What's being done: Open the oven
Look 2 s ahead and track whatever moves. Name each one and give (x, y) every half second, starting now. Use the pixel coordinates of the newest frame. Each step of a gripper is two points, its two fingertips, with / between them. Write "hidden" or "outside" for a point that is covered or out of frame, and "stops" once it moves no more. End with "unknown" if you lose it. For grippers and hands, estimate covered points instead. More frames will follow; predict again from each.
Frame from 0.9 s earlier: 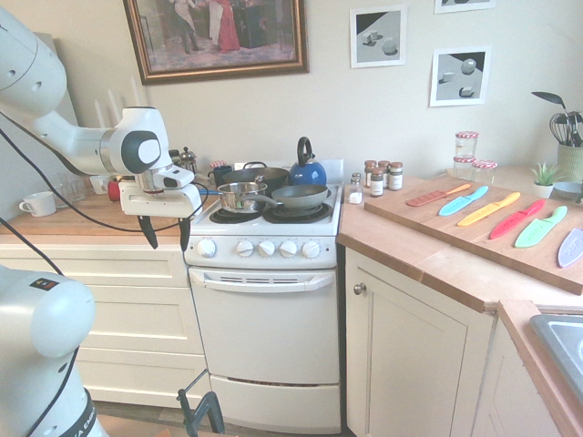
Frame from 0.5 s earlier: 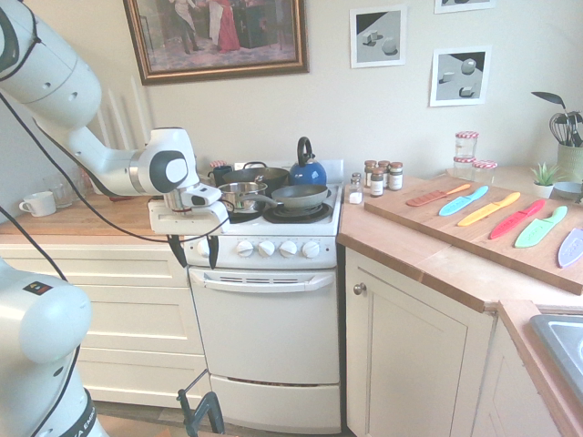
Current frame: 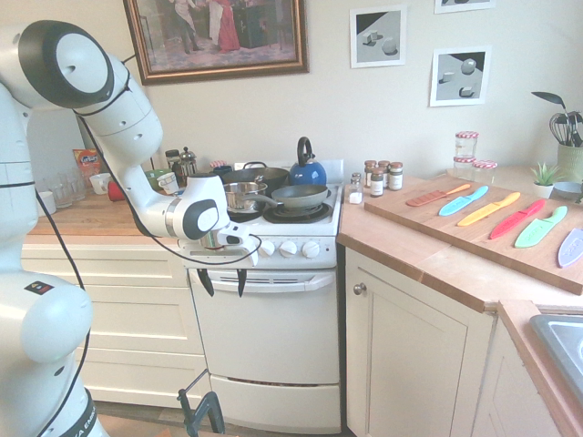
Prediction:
white oven door: (266, 325) (266, 325) (266, 325) (265, 329) (260, 344)
robot gripper: (212, 296)/(240, 297) (226, 281)/(252, 282) (232, 283)/(256, 284) (239, 296)/(265, 297) (239, 339)/(267, 340)

